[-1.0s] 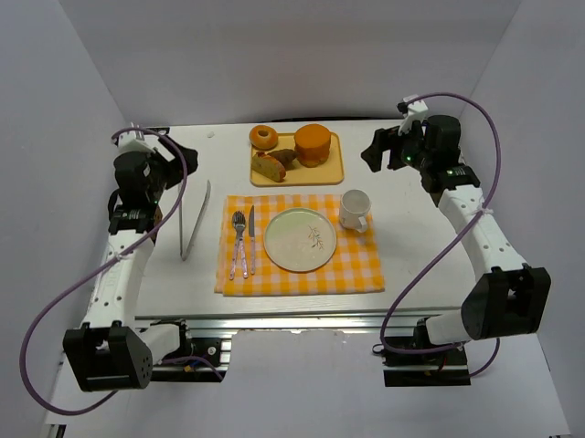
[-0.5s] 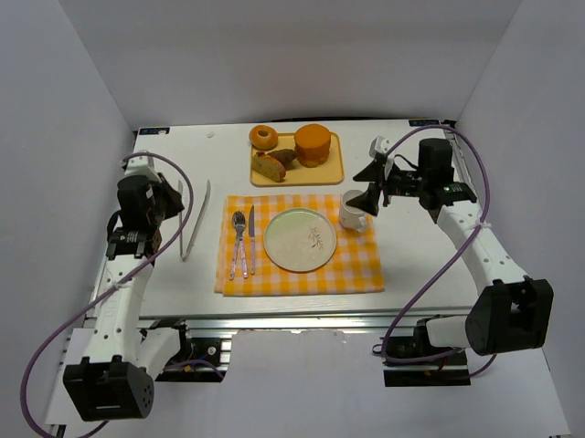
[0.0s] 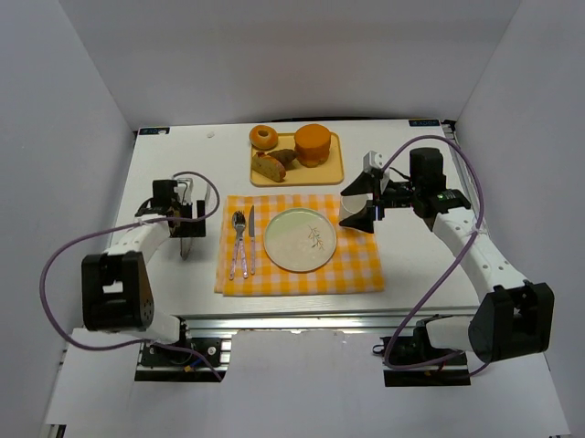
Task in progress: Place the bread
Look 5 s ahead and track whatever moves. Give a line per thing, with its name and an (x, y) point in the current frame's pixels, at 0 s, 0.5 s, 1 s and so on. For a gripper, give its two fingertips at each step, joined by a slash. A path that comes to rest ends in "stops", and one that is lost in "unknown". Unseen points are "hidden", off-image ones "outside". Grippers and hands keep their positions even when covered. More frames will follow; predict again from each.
metal tongs: (192, 218) (193, 217) (198, 200) (242, 136) (271, 139) (277, 144) (278, 145) (281, 150) (284, 151) (287, 149) (288, 145)
robot's left gripper: (174, 233)/(202, 233) (185, 225)/(202, 227) (189, 214)/(193, 214) (246, 146)/(253, 142) (272, 147)/(279, 142) (271, 155)/(280, 151) (272, 156)/(281, 152) (275, 164)/(284, 159) (280, 160)/(289, 155) (284, 157)/(289, 154) (288, 151)/(291, 149)
robot's right gripper: (338, 222)/(340, 194) (338, 219)/(341, 191) (339, 219)/(341, 190) (345, 218)/(351, 189) (349, 219)/(356, 190) stops

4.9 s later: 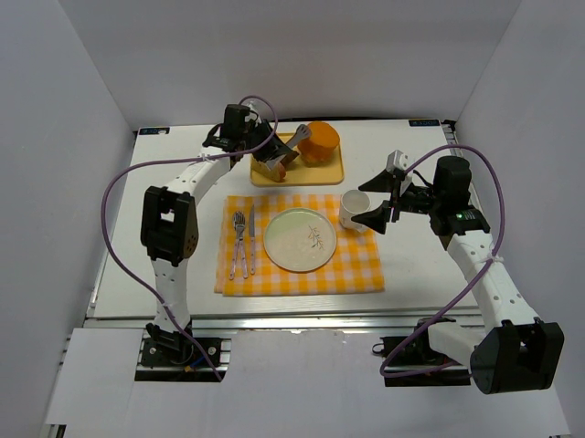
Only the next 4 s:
metal tongs: (289, 147) (286, 133) (269, 173) (265, 228) (261, 245) (255, 238) (226, 218) (186, 204) (188, 213)
round orange bread: (318, 141) (320, 122) (314, 154) (313, 214) (309, 233) (304, 233) stops
robot's left gripper: (287, 154)/(290, 151) (285, 140)/(288, 137) (266, 184)/(269, 182) (260, 244)/(263, 243) (258, 257)/(262, 256) (253, 244)/(260, 243) (227, 214)/(231, 214) (187, 211)/(190, 211) (182, 219)/(196, 217)
robot's right gripper: (351, 216)/(358, 188) (352, 216)/(359, 187) (359, 205)/(371, 177) (363, 196)/(367, 185) (362, 199)/(367, 185) (361, 202)/(367, 188) (361, 204)/(366, 191) (361, 206)/(366, 190) (358, 212)/(368, 186)

